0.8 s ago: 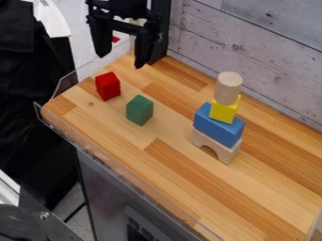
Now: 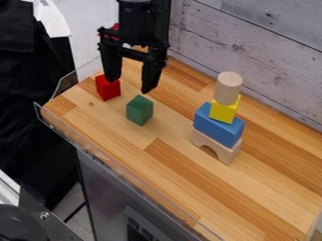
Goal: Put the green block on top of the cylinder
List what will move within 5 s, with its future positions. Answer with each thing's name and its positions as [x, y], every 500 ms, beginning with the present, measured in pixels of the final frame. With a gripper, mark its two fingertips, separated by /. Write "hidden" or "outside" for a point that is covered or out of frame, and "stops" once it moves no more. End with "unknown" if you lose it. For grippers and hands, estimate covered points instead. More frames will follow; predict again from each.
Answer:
green cube: [139, 110] [139, 110] [139, 110] [139, 110] [138, 85] [154, 55] [181, 46] [204, 41] [215, 53] [225, 64] [231, 68]
black robot gripper: [112, 80]/[146, 92] [119, 95]/[151, 107] [120, 102]/[151, 113] [121, 109]/[148, 118] [120, 88]/[144, 96] [134, 58]/[159, 67] [159, 48]/[186, 58] [182, 43]/[209, 54] [193, 53]/[220, 65] [204, 64]/[231, 77] [210, 68]/[236, 81]

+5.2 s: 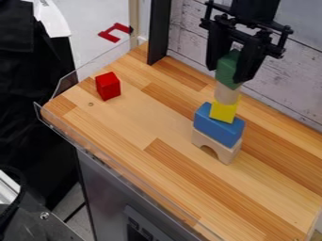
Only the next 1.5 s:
black robot gripper: [211, 69]/[237, 83] [206, 68]/[243, 85] [183, 33]/[224, 45] [132, 22]/[172, 28]

